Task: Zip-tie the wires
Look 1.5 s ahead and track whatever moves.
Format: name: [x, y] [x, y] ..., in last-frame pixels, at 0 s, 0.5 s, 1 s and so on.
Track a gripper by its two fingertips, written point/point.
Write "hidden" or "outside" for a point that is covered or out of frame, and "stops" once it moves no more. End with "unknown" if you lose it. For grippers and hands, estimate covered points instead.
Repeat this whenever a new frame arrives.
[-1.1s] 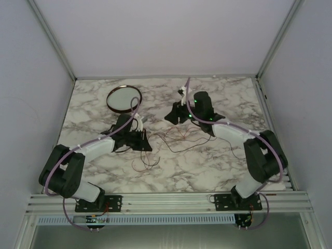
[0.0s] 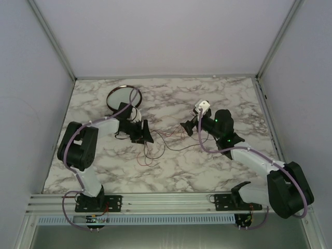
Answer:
robot's left gripper: [146, 143]/[153, 142] [123, 128]/[139, 127] [102, 114]/[119, 110] [89, 130]/[105, 121]
robot's right gripper: [181, 122]/[193, 109] [202, 111]/[220, 103] [231, 115]/[251, 117] [228, 127]/[246, 129]

